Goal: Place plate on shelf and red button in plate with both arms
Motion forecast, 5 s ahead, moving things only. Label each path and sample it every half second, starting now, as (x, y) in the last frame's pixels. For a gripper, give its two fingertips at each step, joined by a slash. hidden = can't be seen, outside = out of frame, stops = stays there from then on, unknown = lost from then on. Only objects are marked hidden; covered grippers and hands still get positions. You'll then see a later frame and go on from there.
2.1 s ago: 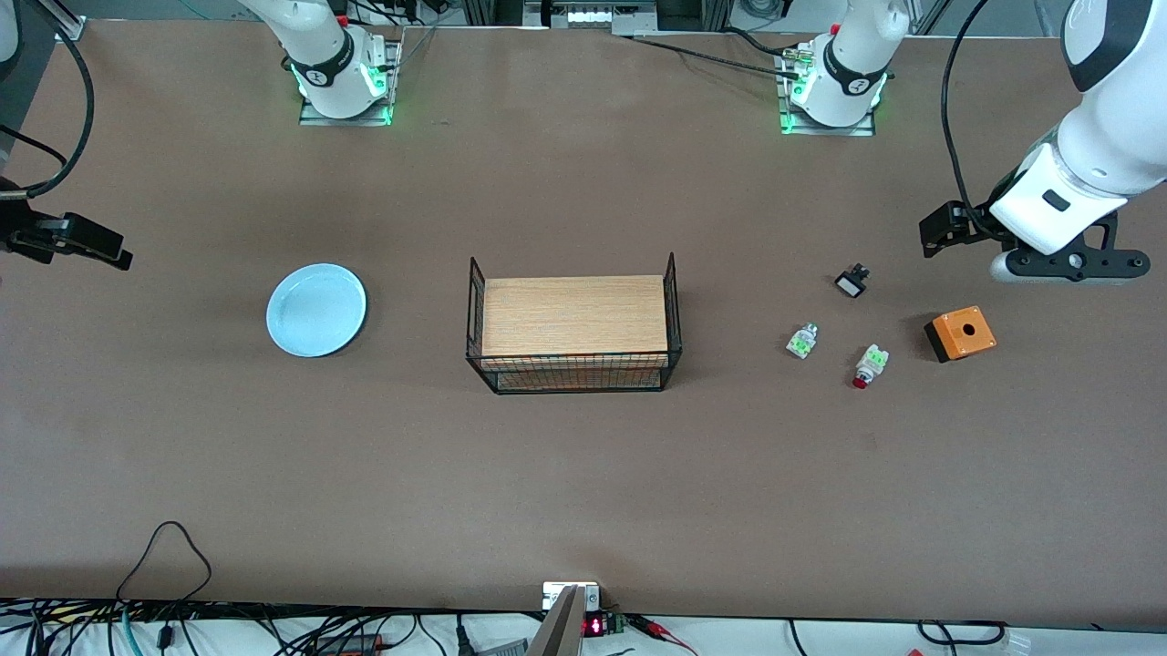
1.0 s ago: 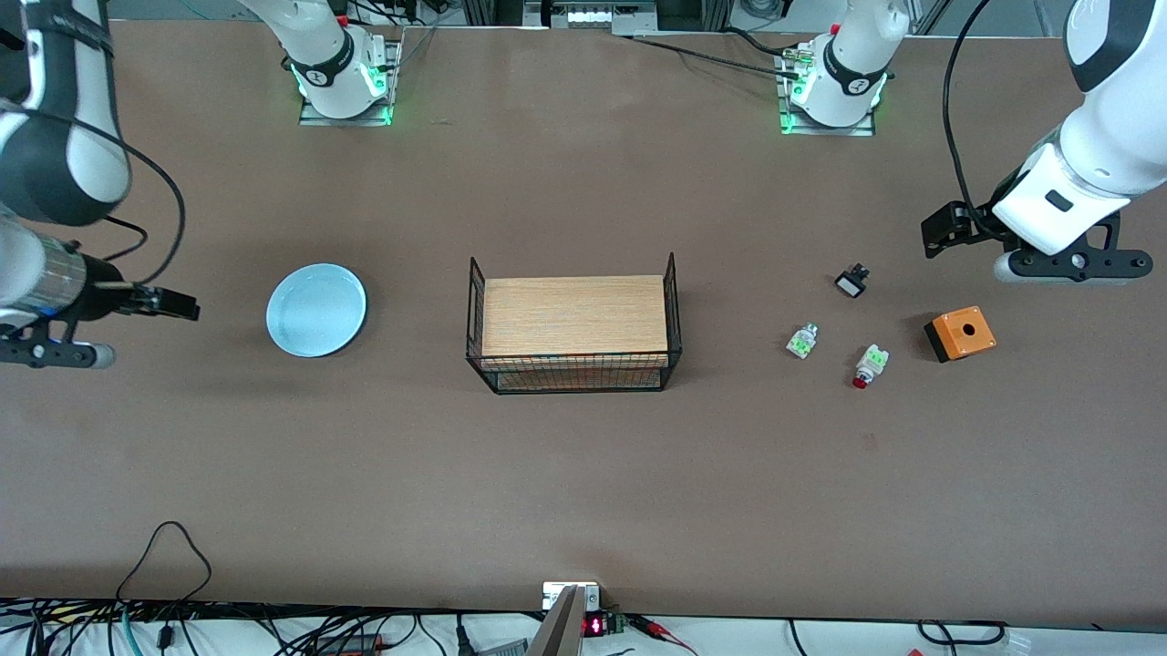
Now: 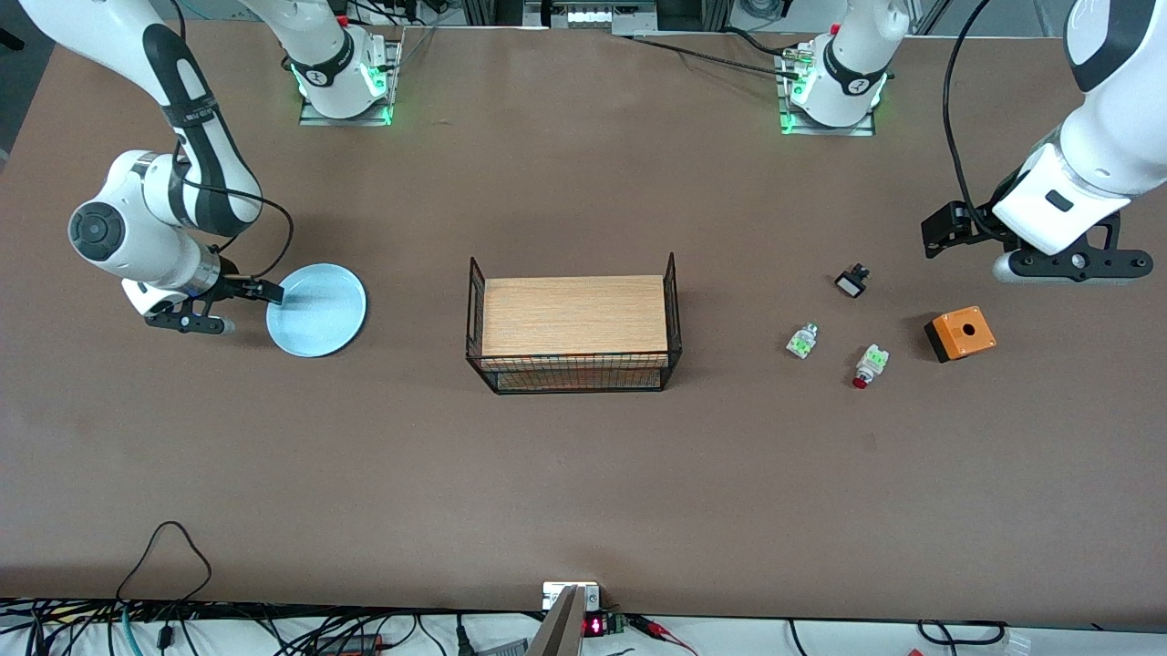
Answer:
light blue plate: (315, 310) (315, 310) (314, 306) (309, 293) (304, 279) (350, 259) (444, 244) (511, 247) (539, 269) (564, 290) (565, 302)
robot's left gripper: (929, 252)/(1002, 253) (929, 252)/(1002, 253) (931, 252)/(1004, 253) (936, 253)/(1009, 253) (936, 251)/(1009, 251) (915, 269)/(981, 274) (882, 329)/(935, 350) (853, 351)/(897, 378) (851, 350)/(891, 375) (864, 358)/(882, 369) (893, 344)/(914, 358)
robot's right gripper: (234, 294)/(277, 300) (248, 298)/(283, 302) (267, 301)/(274, 302) (276, 298)/(278, 298) (252, 269)/(253, 269) (279, 231)/(281, 232) (397, 198)/(398, 199) (487, 188)/(488, 189) (517, 218)/(518, 219) (526, 245)/(526, 246) (527, 257)/(528, 258)

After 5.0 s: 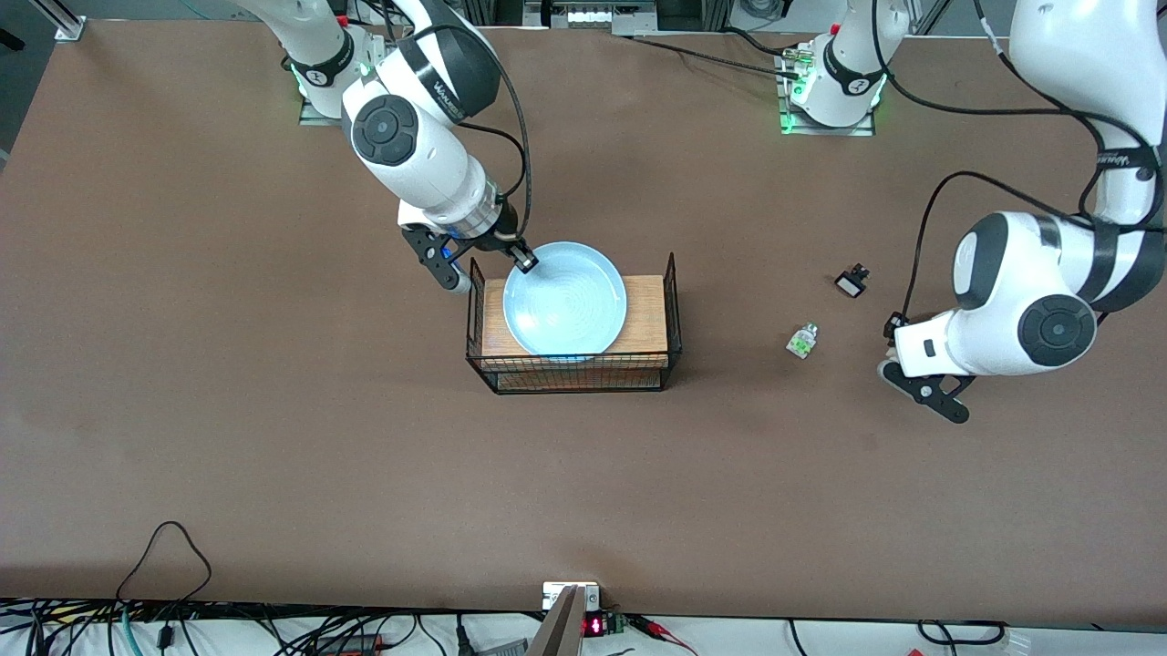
robot's left gripper: (893, 343)/(914, 357) (851, 312)/(873, 329) (806, 281)/(831, 296) (701, 263)/(726, 275) (585, 274)/(609, 285) (574, 281)/(597, 290) (576, 290)/(606, 302) (590, 249)/(651, 270) (727, 246)/(799, 253) (883, 280)/(959, 282) (973, 259)/(1049, 258)
robot's right gripper: (527, 258)/(528, 259) (528, 268)/(532, 273) (491, 255)/(516, 289) (351, 239)/(398, 275) (164, 275)/(226, 294) (67, 283)/(136, 285) (129, 304)/(197, 301) (122, 315)/(191, 315) (92, 302)/(161, 305) stops

